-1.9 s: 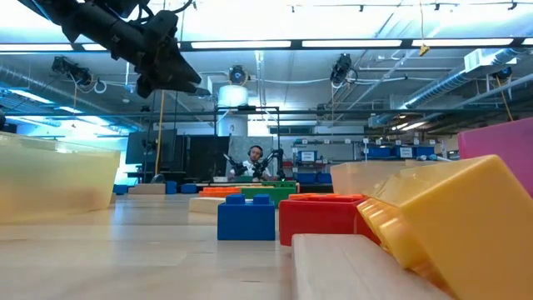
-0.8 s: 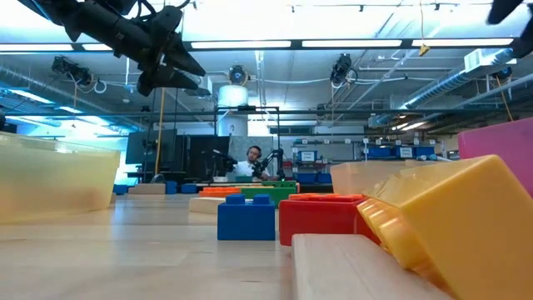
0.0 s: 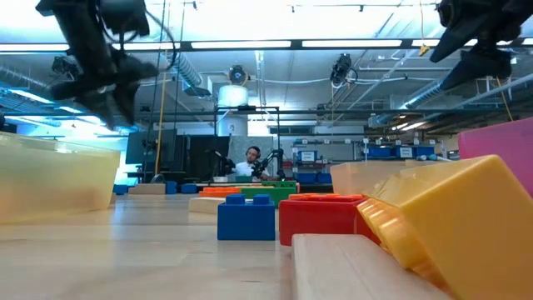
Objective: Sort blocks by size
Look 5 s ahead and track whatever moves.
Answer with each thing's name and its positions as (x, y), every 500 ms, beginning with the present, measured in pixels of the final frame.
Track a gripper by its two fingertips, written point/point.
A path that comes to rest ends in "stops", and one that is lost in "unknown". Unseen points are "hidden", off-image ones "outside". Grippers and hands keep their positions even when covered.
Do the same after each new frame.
wooden block: hidden hidden hidden hidden (159, 157) (226, 107) (268, 69) (280, 69) (289, 78) (325, 103) (371, 131)
robot's left gripper: (113, 129)/(131, 126) (77, 159)/(96, 162) (62, 176)/(77, 183) (62, 198)/(72, 201) (109, 184)/(114, 185) (238, 97)/(241, 94) (275, 63)/(277, 58) (282, 63)/(284, 56) (280, 73)/(284, 62) (269, 84)/(276, 73) (254, 100)/(261, 93)
robot's right gripper: (433, 63)/(442, 89) (411, 60)/(416, 87) (411, 63)/(416, 91) (410, 62)/(414, 90) (399, 60)/(407, 86) (339, 65)/(347, 86) (281, 61)/(285, 81) (264, 62)/(266, 74) (270, 71)/(271, 76) (308, 104)/(311, 108) (366, 159)/(371, 160)

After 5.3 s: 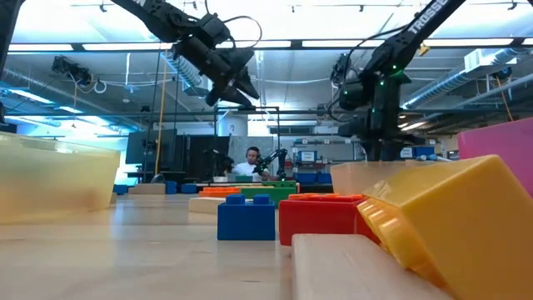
wooden block: (217, 206) (217, 206) (217, 206) (216, 206) (215, 206) (214, 206) (255, 154) (285, 108) (286, 100) stops
robot's left gripper: (251, 104)/(258, 97) (257, 106)/(262, 99) (253, 109)/(253, 103) (251, 131)/(244, 128) (235, 184)/(219, 185) (226, 217)/(209, 221) (250, 163)/(244, 161) (289, 104)/(290, 105) (287, 100)/(288, 103) (282, 101)/(283, 105) (283, 101)/(284, 105)
robot's right gripper: (373, 174)/(382, 176) (374, 153)/(384, 155) (380, 129)/(388, 132) (386, 115)/(394, 118) (388, 113)/(395, 116) (388, 113)/(395, 116) (390, 109)/(397, 113) (394, 80)/(403, 86) (329, 75)/(336, 89) (294, 81)/(302, 101) (279, 92)/(284, 102)

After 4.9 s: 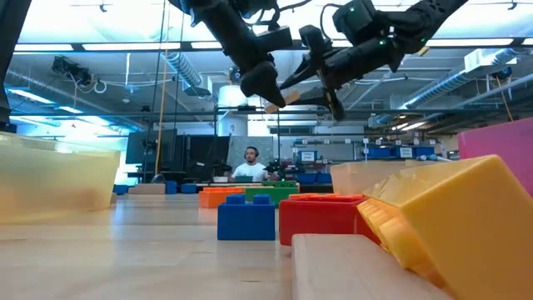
wooden block: (282, 102) (281, 95) (325, 95) (384, 140) (391, 162) hidden hidden hidden hidden hidden hidden
robot's left gripper: (282, 101)/(284, 105) (286, 97)/(288, 102) (294, 81)/(304, 86) (300, 93)/(309, 87) (282, 108)/(289, 102) (274, 113)/(282, 108) (278, 111)/(286, 103) (265, 72)/(272, 61) (263, 70)/(271, 56) (260, 69)/(270, 57) (258, 70)/(269, 60)
robot's right gripper: (279, 86)/(285, 101) (280, 91)/(283, 96) (319, 93)/(321, 98) (381, 139)/(385, 141) (384, 161)/(393, 163) (387, 155)/(404, 159) (404, 124)/(418, 129) (419, 104)/(430, 109) (475, 123)/(478, 124) (473, 136)/(477, 136) (474, 177)/(490, 176)

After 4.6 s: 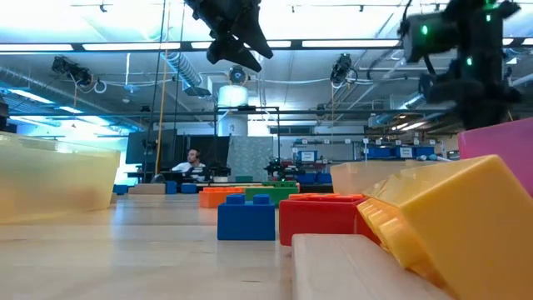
green toy brick: hidden hidden hidden hidden hidden hidden hidden (423, 143) (355, 66) (293, 17) (245, 10)
robot's left gripper: (259, 70)/(270, 57) (257, 71)/(268, 60) (256, 71)/(268, 61) (255, 71)/(267, 62) (254, 73)/(265, 64) (250, 76)/(262, 67) (252, 75)/(263, 64) (271, 55)/(283, 41) (264, 24)/(273, 8) (235, 33)/(241, 17) (216, 28)/(216, 3)
robot's right gripper: (479, 149)/(483, 149) (468, 178)/(488, 178) (444, 184)/(482, 187) (435, 182)/(474, 187) (435, 201)/(474, 202) (430, 199)/(459, 199) (442, 199)/(454, 200) (422, 147)/(432, 156) (356, 54)/(359, 71) (289, 13)/(293, 28) (234, 8)/(239, 24)

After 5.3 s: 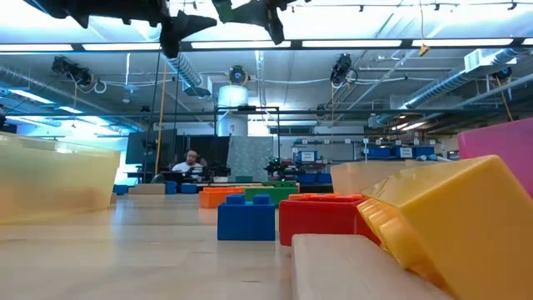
green toy brick: (223, 5) (227, 4) (230, 2) (233, 1) (235, 1) (236, 2) (237, 3) (172, 55) (84, 73) hidden hidden
robot's left gripper: (219, 23)/outside (220, 19)/outside outside (236, 1)/outside outside outside outside (182, 63)/(186, 52) (67, 97)/(78, 84) outside outside
robot's right gripper: (216, 2)/(222, 18) outside outside outside/(234, 1) outside/(232, 2) outside/(234, 4) (241, 10)/(253, 41) (265, 50)/(280, 72) (267, 52)/(280, 72) (273, 58)/(284, 75) (274, 58)/(284, 75)

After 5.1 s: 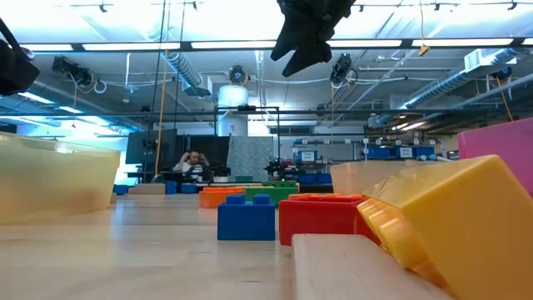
robot's left gripper: outside outside (14, 109)/(24, 97) (116, 93)/(121, 87) (182, 107)/(187, 99) (181, 108)/(187, 103) (182, 122)/(188, 118) (185, 117)/(191, 114) (187, 113)/(194, 109) (187, 113)/(194, 109) (185, 117)/(191, 113)
robot's right gripper: (274, 58)/(284, 75) (267, 52)/(278, 70) (266, 51)/(277, 69) (247, 49)/(262, 66) (237, 112)/(256, 120) (247, 165)/(264, 167) (245, 185)/(260, 186) (261, 193)/(270, 193) (260, 179)/(268, 179) (282, 125)/(290, 126) (332, 135)/(340, 134)

